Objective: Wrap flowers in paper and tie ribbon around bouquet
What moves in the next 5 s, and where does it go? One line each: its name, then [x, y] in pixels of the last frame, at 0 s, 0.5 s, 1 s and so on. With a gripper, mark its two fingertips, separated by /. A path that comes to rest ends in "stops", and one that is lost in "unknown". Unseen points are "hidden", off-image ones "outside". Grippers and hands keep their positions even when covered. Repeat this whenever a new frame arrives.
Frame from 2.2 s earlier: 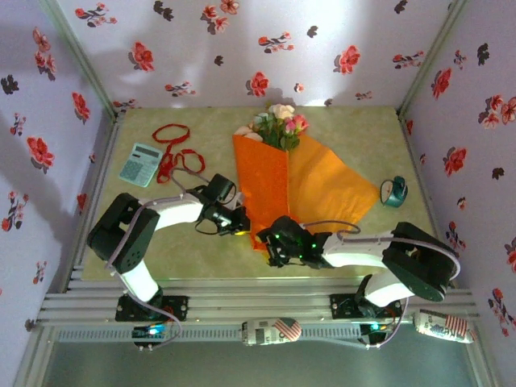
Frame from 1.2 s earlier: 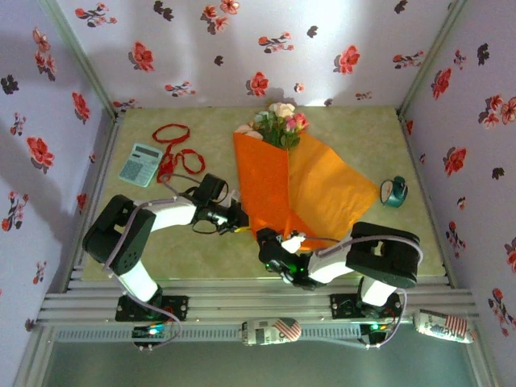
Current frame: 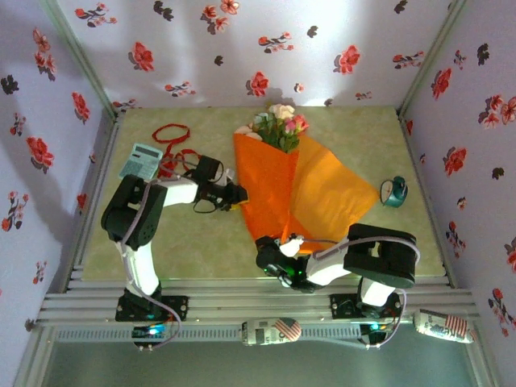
robot's left gripper: [244, 203]/[249, 200] [247, 189]/[250, 186] [246, 177]/[248, 175] [245, 163]/[247, 160] [242, 149]/[244, 146] [240, 142]/[240, 142] [228, 142]/[233, 135] [247, 161]/[249, 159] [271, 231]/[272, 231] [266, 239]/[266, 239] [265, 238]/[265, 238]
robot's right gripper: [259, 239]/[259, 239] [260, 239]/[260, 240] [261, 240]/[262, 240] [262, 241]/[262, 241] [261, 242]/[261, 243] [261, 241]/[261, 241] [271, 220]/[276, 237] [325, 207]/[333, 222] [333, 223]/[347, 234] [336, 229]/[345, 236] [338, 219]/[339, 219]

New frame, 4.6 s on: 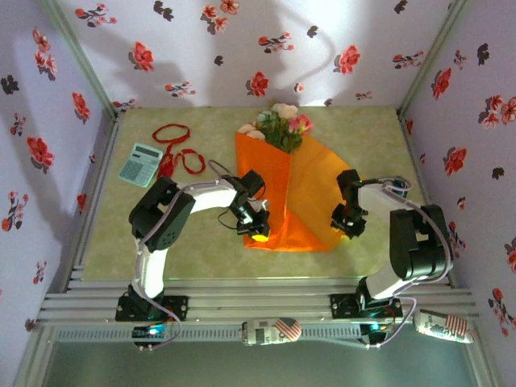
orange wrapping paper: [296, 191] [289, 189] [283, 184] [278, 180] stops
robot's left gripper: [266, 239]/[266, 239] [263, 236]/[264, 236] [268, 235]/[269, 235] [270, 228]/[270, 228] [286, 218]/[286, 218] [283, 216]/[286, 215] [278, 223]/[278, 223] [287, 239]/[287, 239] [283, 229]/[283, 229] [292, 231]/[293, 231] [292, 231]/[293, 230]
robot's right gripper: [338, 230]/[344, 235] [336, 211]/[336, 212] [311, 189]/[312, 189] [290, 187]/[291, 187] [287, 185]/[287, 185] [280, 184]/[281, 184] [297, 185]/[298, 185] [296, 189]/[297, 189] [292, 188]/[293, 188] stops

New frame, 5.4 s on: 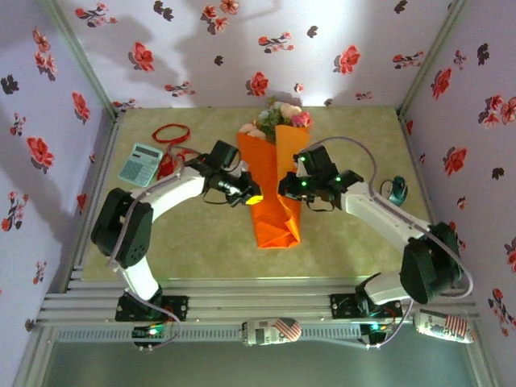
orange wrapping paper: [274, 181] [272, 180] [272, 180] [271, 180] [270, 180] [270, 180] [268, 180] [264, 182] [259, 183] [262, 180] [265, 177]
robot's left gripper: [261, 199]/[262, 198] [242, 195]/[250, 186] [234, 198]/[243, 189] [259, 195]/[270, 186] [264, 211]/[278, 206] [248, 220]/[263, 217] [257, 224]/[260, 223] [247, 227]/[247, 227] [242, 230]/[242, 230] [239, 228]/[239, 228] [243, 215]/[251, 213]
robot's right gripper: [279, 190]/[280, 190] [254, 194]/[255, 194] [236, 195]/[246, 198] [265, 189]/[275, 195] [280, 207]/[288, 211] [278, 208]/[281, 210] [273, 220]/[273, 221] [279, 210]/[288, 217] [271, 223]/[277, 229] [270, 219]/[270, 220] [274, 214]/[275, 214]

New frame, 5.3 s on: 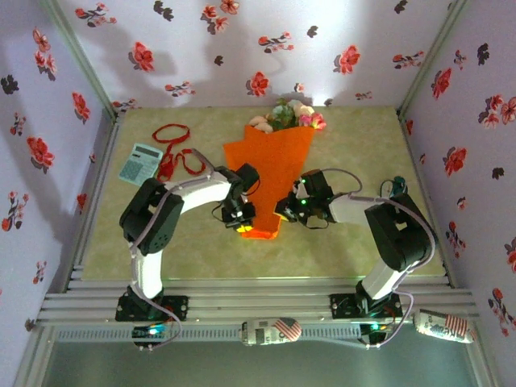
bunch of flowers: [285, 132] [285, 132] [285, 132] [283, 132] [281, 132] [280, 132] [278, 132] [275, 131] stops
robot's left gripper: [246, 229]/[248, 229] [246, 230]/[247, 230] [246, 231]/[247, 230] [246, 231]/[247, 230] [246, 231]/[247, 230] [246, 231]/[246, 230] [246, 230]/[246, 230] [246, 230]/[246, 230] [246, 229]/[247, 229] [241, 225]/[249, 223] [193, 158]/[202, 148]
robot's right gripper: [275, 212]/[276, 213] [268, 232]/[272, 235] [267, 231]/[273, 235] [278, 216]/[285, 222] [281, 196]/[285, 202] [286, 175]/[290, 180] [291, 158]/[291, 159] [293, 144]/[293, 144] [293, 134]/[293, 134] [310, 134]/[314, 143] [251, 185]/[253, 186]

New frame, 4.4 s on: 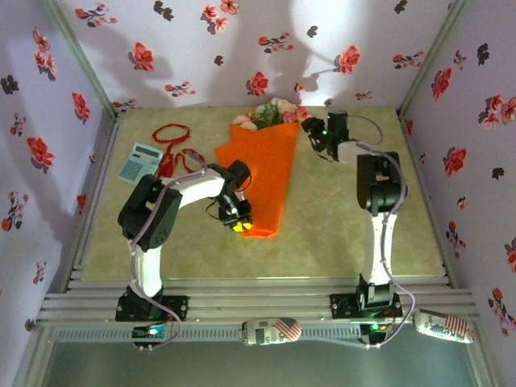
red ribbon: [175, 154] [175, 154] [175, 154] [175, 154] [177, 156] [196, 160] [229, 165] [237, 169] [228, 170] stops
robot's left gripper: [244, 228]/[248, 227] [212, 167]/[222, 158] [174, 152]/[183, 143] [174, 163]/[195, 149] [191, 162]/[191, 162] [225, 160]/[225, 160] [309, 163]/[310, 162] [298, 152]/[316, 141] [258, 155]/[269, 141] [255, 168]/[265, 152] [205, 183]/[213, 164]
robot's right gripper: [302, 125]/[308, 137] [259, 176]/[262, 178] [247, 185]/[254, 187] [249, 176]/[258, 179] [253, 173]/[262, 176] [275, 166]/[283, 170] [336, 174]/[347, 181] [340, 181]/[352, 190] [292, 169]/[302, 182] [270, 168]/[277, 186] [248, 183]/[254, 201]

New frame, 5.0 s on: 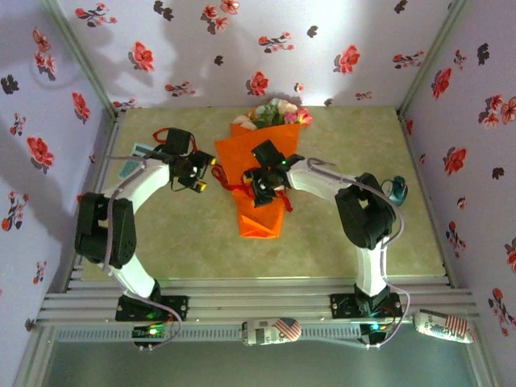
orange wrapping paper: [260, 173] [261, 173] [263, 176] [263, 176] [265, 175] [274, 174] [285, 176] [282, 177] [271, 176] [263, 175] [261, 175]
red ribbon: [228, 173] [230, 174] [239, 182] [250, 193] [251, 199] [253, 202] [256, 202] [257, 203] [256, 204] [254, 206] [250, 210]
robot's left gripper: [205, 183]/[213, 164] [209, 184]/[216, 166] [216, 186]/[226, 168] [221, 191]/[221, 191] [223, 219]/[223, 218] [217, 240]/[218, 239] [217, 224]/[231, 211] [228, 204]/[234, 190] [228, 204]/[228, 204] [214, 220]/[214, 220] [188, 241]/[194, 232]
robot's right gripper: [248, 183]/[253, 201] [260, 187]/[260, 187] [302, 210]/[302, 211] [322, 232]/[323, 232] [326, 238]/[326, 238] [334, 243]/[335, 243] [338, 240]/[340, 241] [327, 201]/[339, 212] [313, 178]/[321, 187] [272, 170]/[277, 175] [260, 178]/[265, 182]

